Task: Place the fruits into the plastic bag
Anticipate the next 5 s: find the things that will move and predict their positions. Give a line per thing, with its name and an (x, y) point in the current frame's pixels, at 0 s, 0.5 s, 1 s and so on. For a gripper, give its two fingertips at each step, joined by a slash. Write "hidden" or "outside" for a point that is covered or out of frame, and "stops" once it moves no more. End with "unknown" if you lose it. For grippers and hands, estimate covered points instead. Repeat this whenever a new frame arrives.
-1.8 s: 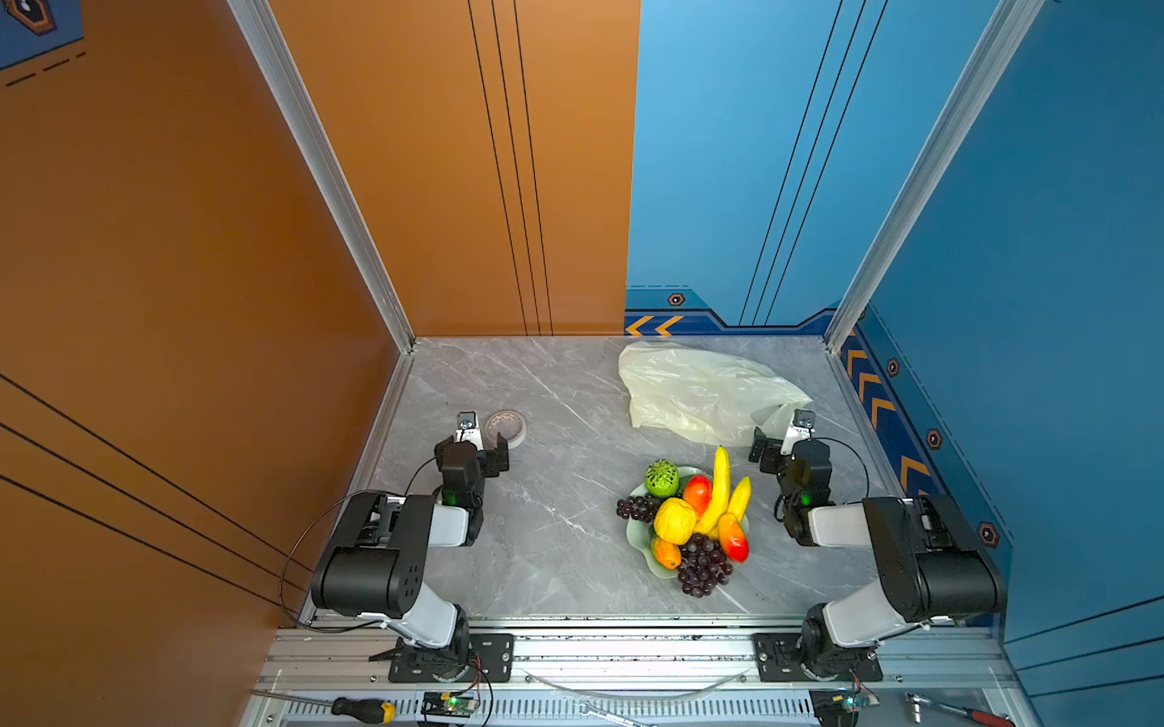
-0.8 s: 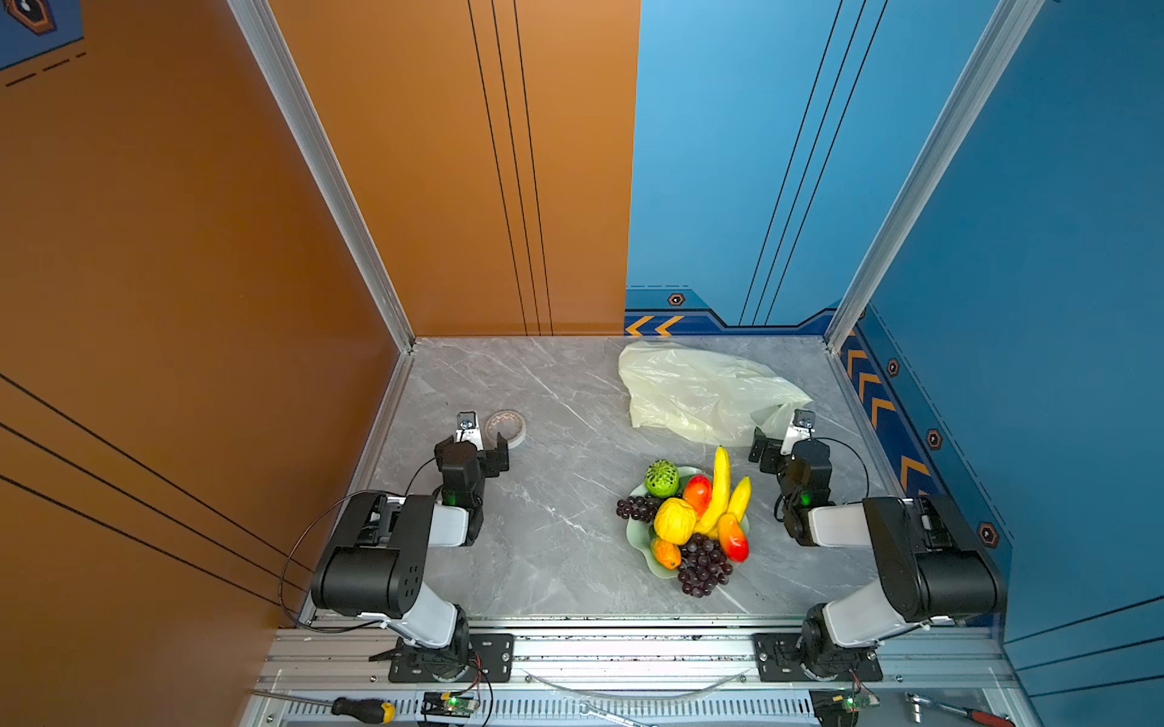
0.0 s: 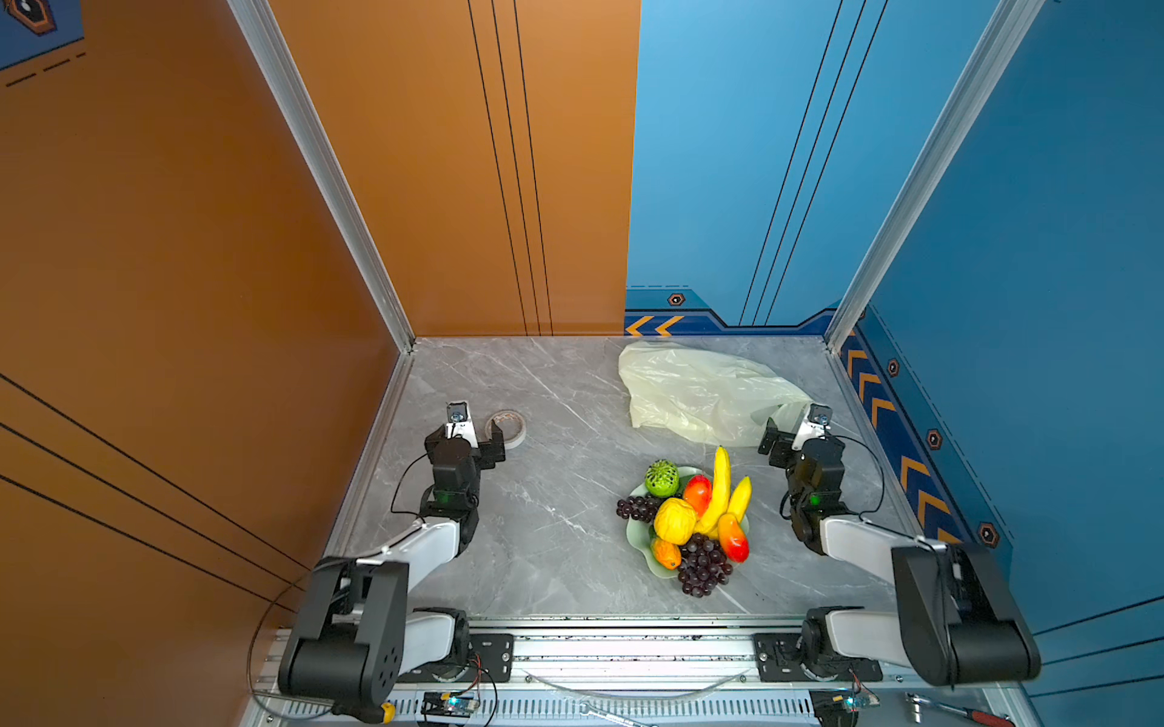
translucent plastic bag: (706, 393) (706, 393) (706, 393) (706, 393) (706, 393) (703, 393) (697, 391) (687, 386) (670, 378) (662, 370) (654, 369)
robot's left gripper: (445, 424)/(491, 419) (443, 426)/(488, 407) (489, 435)/(530, 416) (495, 436)/(534, 414) (495, 439)/(534, 416) (495, 441)/(533, 416) (493, 444)/(531, 418) (492, 452)/(529, 427) stops
robot's right gripper: (773, 421)/(820, 431) (824, 402)/(864, 437) (797, 352)/(833, 391) (800, 366)/(831, 403) (775, 377)/(804, 410) (775, 378)/(800, 403) (781, 389)/(785, 392) (761, 382)/(762, 383) (733, 361)/(733, 362) (717, 348)/(718, 349) (702, 337)/(702, 338)

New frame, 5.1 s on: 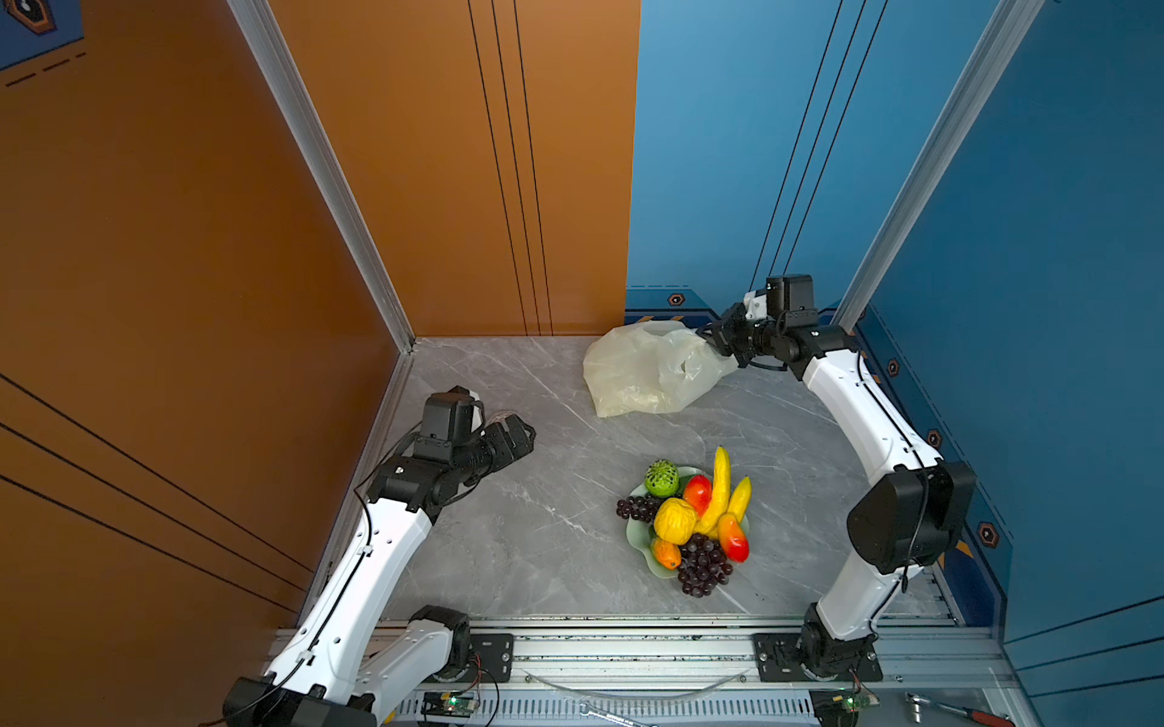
translucent plastic bag: (653, 369) (646, 371) (633, 371) (611, 378) (581, 398) (557, 414) (538, 433) (552, 441) (586, 448) stops
robot's left gripper: (497, 453)/(534, 430) (496, 453)/(534, 429) (497, 453)/(534, 429) (496, 440)/(533, 417) (499, 406)/(535, 385) (520, 395)/(559, 378) (532, 390)/(560, 382) (553, 388)/(553, 388) (574, 413)/(575, 413) stops
robot's right gripper: (698, 332)/(699, 333) (686, 322)/(687, 323) (666, 308)/(667, 309) (643, 310)/(644, 311) (597, 334)/(598, 334) (561, 349)/(562, 350) (544, 354)/(545, 355) (551, 357)/(575, 379) (661, 356)/(703, 364) (678, 403)/(723, 391) (683, 402)/(721, 389)

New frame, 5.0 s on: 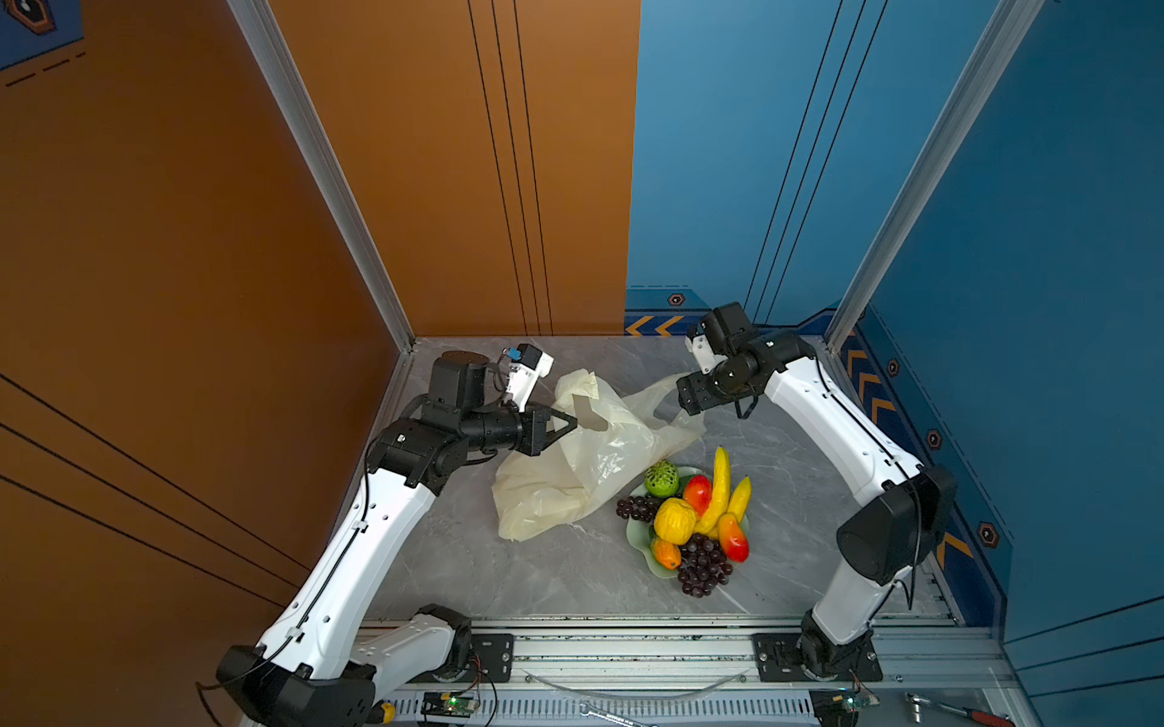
translucent plastic bag: (584, 454) (582, 448) (662, 422) (662, 422) (658, 424) (653, 426) (649, 428) (642, 429) (597, 389) (562, 392) (559, 413)
robot's left gripper: (577, 421)/(577, 421) (574, 418)/(574, 418) (530, 445)/(558, 428) (571, 492)/(597, 461) (623, 423)/(661, 408) (593, 467)/(639, 455) (602, 485)/(651, 476) (630, 463)/(630, 463) (538, 356)/(538, 356) (531, 360)/(531, 360) (521, 464)/(521, 464)
robot's right gripper: (683, 402)/(721, 389) (686, 377)/(687, 377) (726, 357)/(727, 357) (704, 374)/(705, 374) (698, 363)/(699, 363) (695, 361)/(696, 361) (682, 368)/(684, 368) (678, 370)/(680, 370) (667, 324)/(668, 324) (635, 270)/(636, 270) (648, 387)/(650, 387)

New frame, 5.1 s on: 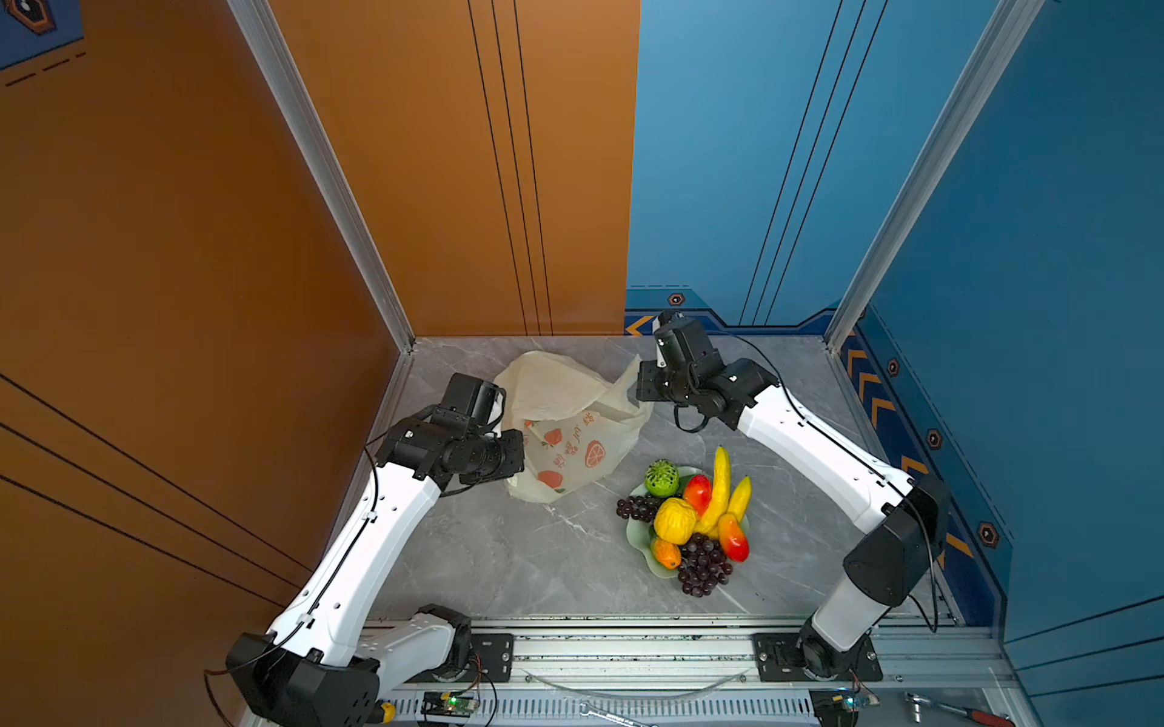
translucent plastic bag: (567, 422) (577, 394) (578, 416) (598, 411) (548, 302) (534, 339) (535, 412) (548, 419) (564, 426) (570, 437) (575, 442)
robot's left gripper: (521, 459)/(521, 459) (517, 397)/(517, 397) (526, 422)/(527, 422) (534, 403)/(534, 403) (547, 262)/(547, 262) (531, 317)/(531, 317) (523, 415)/(523, 415) (528, 424)/(528, 424) (528, 439)/(528, 439) (559, 473)/(559, 473) (567, 467)/(567, 467)
robot's right gripper: (643, 377)/(644, 377) (628, 333)/(629, 333) (640, 344)/(641, 344) (634, 318)/(636, 318) (572, 249)/(574, 249) (606, 247)/(607, 246) (582, 382)/(583, 382) (600, 378)/(601, 378) (650, 370)/(651, 370) (657, 394)/(674, 399) (692, 400)/(741, 414)

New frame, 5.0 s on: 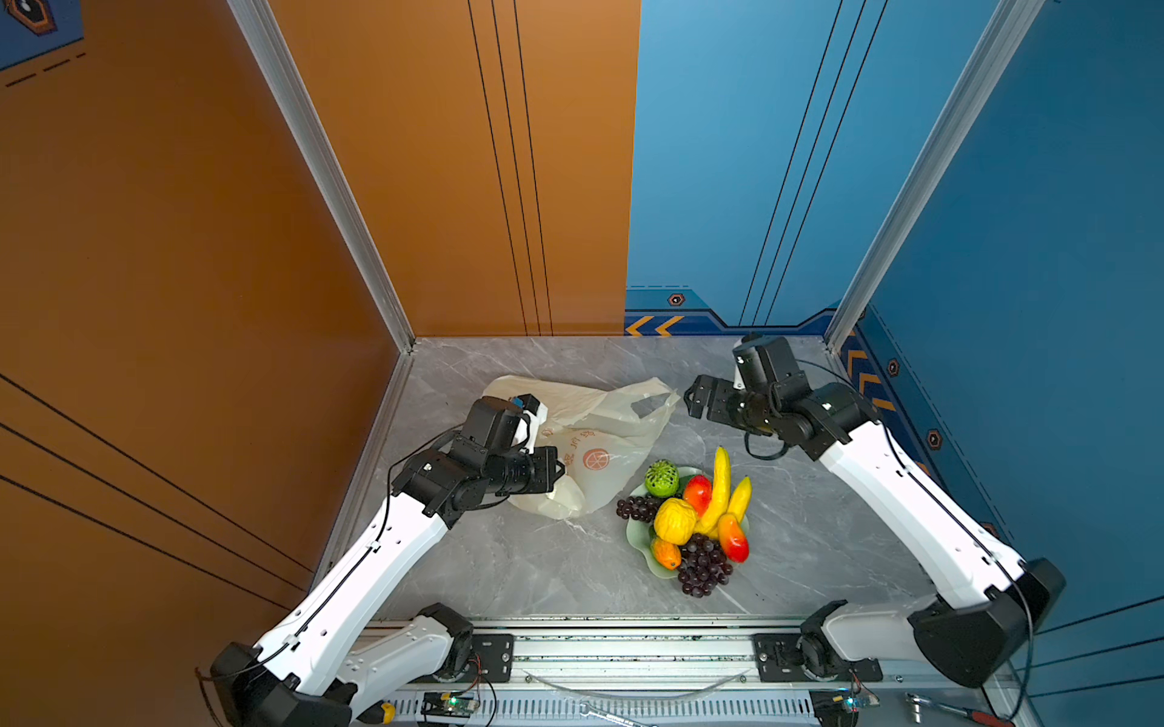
round yellow fruit: (675, 522) (675, 522) (675, 522) (675, 522) (675, 523) (675, 519) (674, 507) (649, 483) (616, 465) (588, 454) (576, 447)
robot's right gripper: (688, 397)/(736, 410) (677, 494)/(730, 501) (660, 506)/(711, 517) (653, 504)/(697, 518) (661, 510)/(697, 522) (665, 508)/(693, 518) (665, 493)/(692, 504) (639, 472)/(665, 483) (599, 452)/(624, 461) (565, 459)/(588, 467) (551, 434)/(570, 446)

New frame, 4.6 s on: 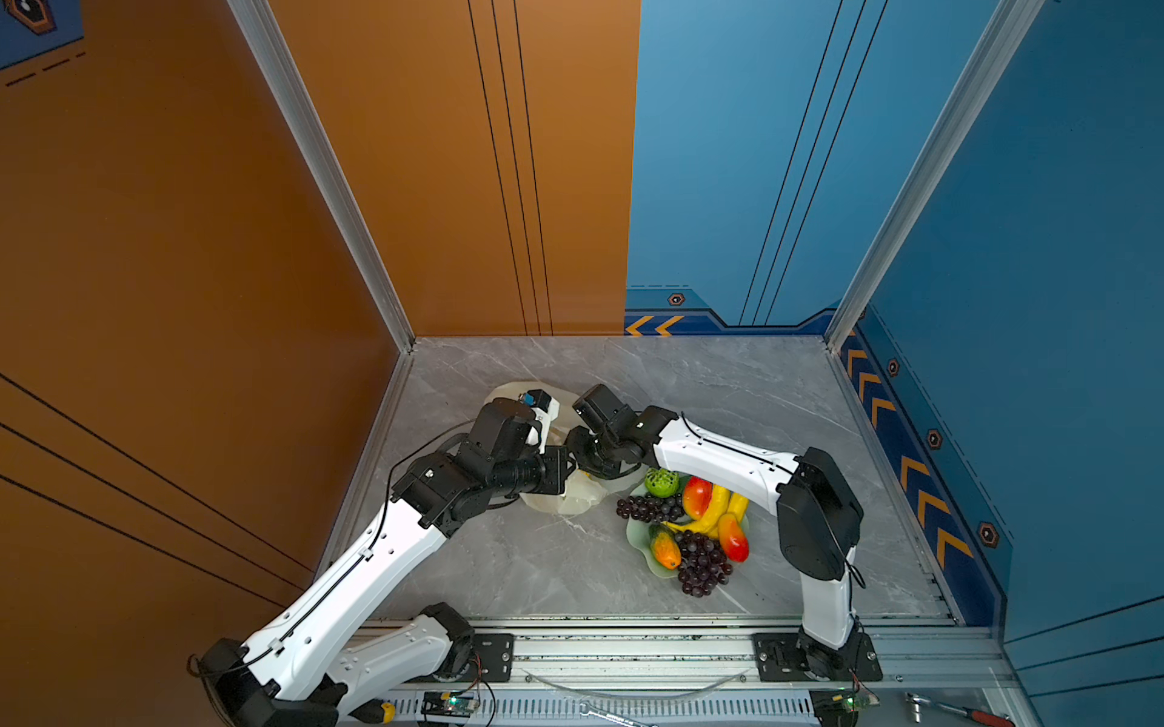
round yellow fruit: (580, 451) (574, 445) (568, 440) stops
robot's left gripper: (578, 463)/(578, 463) (587, 459)/(587, 459) (587, 456)/(587, 456) (563, 476)/(564, 476) (556, 495)/(556, 495) (561, 484)/(561, 484) (563, 477)/(563, 477) stops
robot's right gripper: (561, 457)/(583, 466) (551, 437)/(569, 450) (542, 421)/(572, 443) (552, 408)/(585, 431) (566, 399)/(602, 419) (570, 416)/(611, 431) (575, 435)/(619, 446) (617, 436)/(664, 447) (644, 473)/(694, 461) (638, 485)/(682, 467) (644, 478)/(681, 464)

